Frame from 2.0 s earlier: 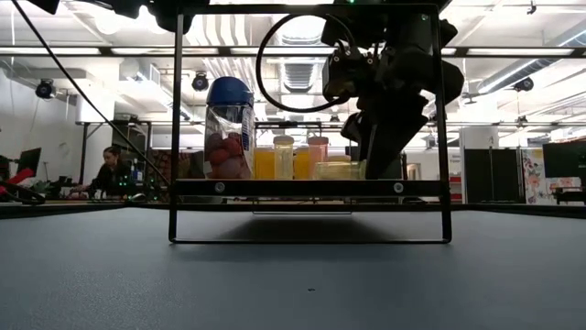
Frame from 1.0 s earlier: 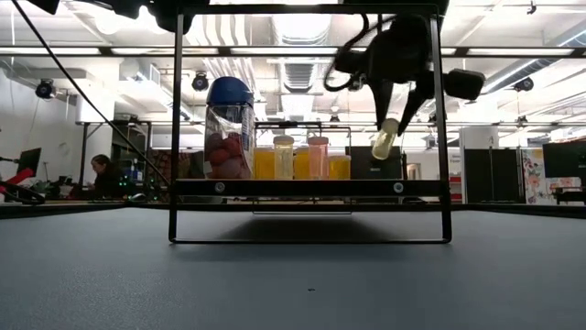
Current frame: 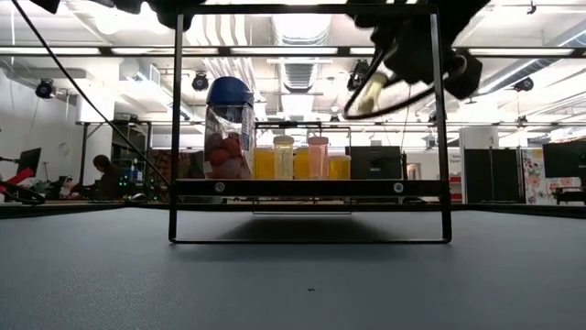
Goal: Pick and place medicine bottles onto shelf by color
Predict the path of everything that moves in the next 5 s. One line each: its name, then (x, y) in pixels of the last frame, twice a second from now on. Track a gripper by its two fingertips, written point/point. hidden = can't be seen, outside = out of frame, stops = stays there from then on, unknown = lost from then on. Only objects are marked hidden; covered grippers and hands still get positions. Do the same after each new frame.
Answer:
pale green translucent medicine bottle: (372, 93) hidden hidden hidden hidden hidden hidden hidden hidden hidden (265, 6)
robot's left gripper: outside outside outside outside outside outside outside outside outside outside (274, 14)/(272, 9)
robot's right gripper: (381, 90)/(370, 82) (349, 27)/(341, 16) outside outside outside outside outside outside (297, 2)/outside outside outside

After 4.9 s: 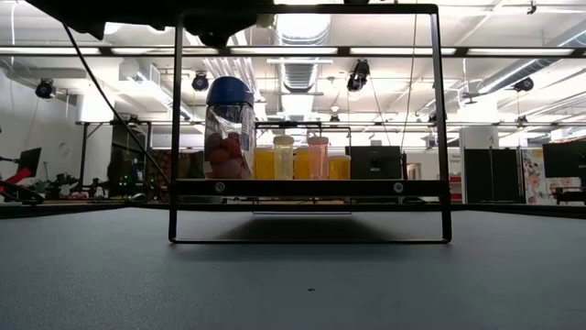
pale green translucent medicine bottle: (265, 4) (266, 16) (276, 10) (286, 3) (281, 6) (267, 15) (265, 18) (267, 16) (303, 43) (348, 76) (369, 107)
robot's left gripper: (273, 8)/(270, 2) (274, 23)/(274, 19) (275, 10)/(275, 4) (275, 1)/outside outside (273, 22)/(274, 17) (273, 32)/(273, 27) (273, 25)/(274, 19) (273, 26)/(275, 16) (269, 21)/(271, 7) (266, 11)/outside
robot's right gripper: outside outside outside outside outside outside/(268, 6) outside/(271, 10) outside/(264, 8) (273, 5)/(272, 9) (344, 55)/(344, 58) (367, 95)/(366, 98)

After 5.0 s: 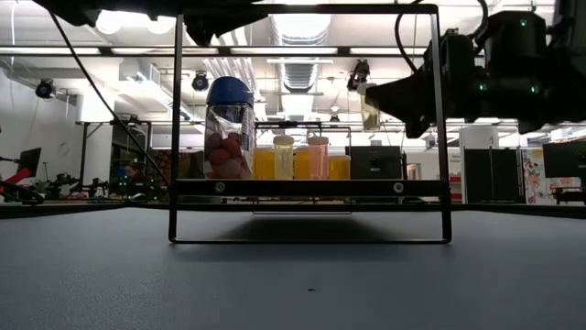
pale green translucent medicine bottle: (369, 107) (359, 142) (356, 157) stops
robot's left gripper: (266, 11)/outside (265, 9)/outside (265, 9)/outside (265, 9)/outside (263, 25)/(263, 10) (241, 92)/(239, 85) (248, 101)/(248, 101) (254, 133)/(254, 133) (253, 134)/(253, 134) (262, 99)/(261, 98) (257, 51)/(256, 51)
robot's right gripper: (367, 95)/(366, 98) (351, 139)/(350, 141) (352, 149)/(351, 151) (355, 154)/(352, 159) (361, 141)/(358, 147) (375, 118)/(371, 125) (386, 95)/(383, 100) (384, 126)/(382, 128) (384, 127)/(382, 129) (373, 111)/(372, 112) (344, 91)/(344, 92)

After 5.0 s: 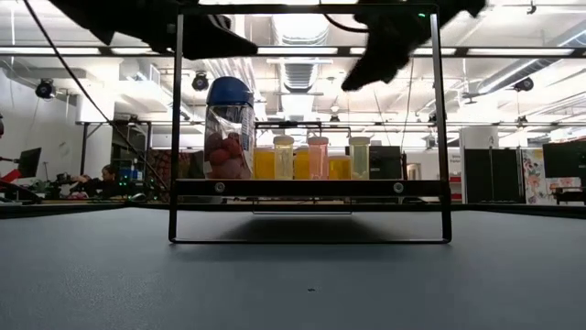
robot's left gripper: (257, 51)/(256, 51) (232, 31)/(232, 32) (212, 33)/(212, 33) (209, 36)/(209, 36) stops
robot's right gripper: (344, 91)/(344, 92) (283, 102)/(283, 103) (262, 128)/(262, 129) (262, 144)/(263, 144) (262, 146)/(262, 146) (260, 135)/(261, 135) (299, 128)/(300, 128) (301, 134)/(302, 134) (268, 137)/(269, 138) (263, 121)/(265, 121) (271, 125)/(273, 125)

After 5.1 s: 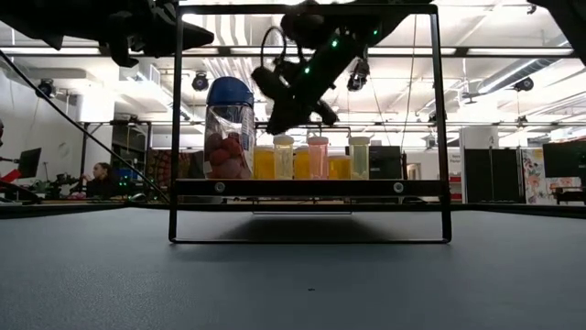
robot's right gripper: (271, 131)/(273, 132) (270, 147)/(272, 147) (266, 154)/(268, 154) (265, 150)/(267, 150) (285, 135)/(287, 135) (303, 152)/(305, 152) (304, 154)/(306, 153) (302, 146)/(305, 146) (344, 136)/(345, 136) (342, 153)/(344, 153) (341, 154)/(343, 154)

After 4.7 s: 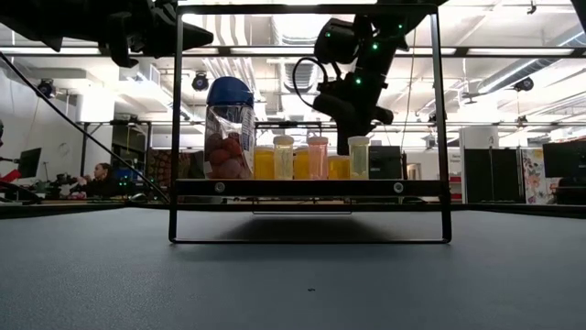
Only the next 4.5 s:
robot's left gripper: (212, 38)/(212, 38) (212, 38)/(212, 38) (212, 38)/(212, 38) (212, 39)/(212, 39) (215, 33)/(214, 33) (214, 34)/(214, 34) outside (158, 17)/(157, 17) (144, 43)/(143, 43) (139, 47)/(139, 47)
robot's right gripper: (342, 154)/(343, 154) (339, 151)/(341, 151) (329, 144)/(330, 145) (328, 143)/(329, 144) (331, 155)/(332, 156) (328, 152)/(330, 153) (335, 81)/(335, 82) (396, 80)/(395, 81) (430, 63)/(428, 64) (434, 47)/(432, 47)

